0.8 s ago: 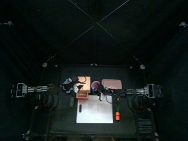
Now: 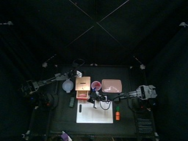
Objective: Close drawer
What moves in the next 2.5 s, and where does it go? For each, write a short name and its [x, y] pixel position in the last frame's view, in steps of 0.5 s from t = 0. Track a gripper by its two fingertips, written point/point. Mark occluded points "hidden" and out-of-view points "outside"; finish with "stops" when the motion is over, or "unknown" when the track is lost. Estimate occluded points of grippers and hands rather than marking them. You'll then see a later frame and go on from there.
wooden drawer with red front: [82, 94] [82, 94] [82, 94] [83, 92] [83, 89] [83, 87]
right gripper: [88, 101]/[89, 94] [83, 104]/[84, 102] [82, 101]/[83, 99] [80, 98]/[81, 97] [79, 95]/[79, 94] [78, 93]/[79, 92]

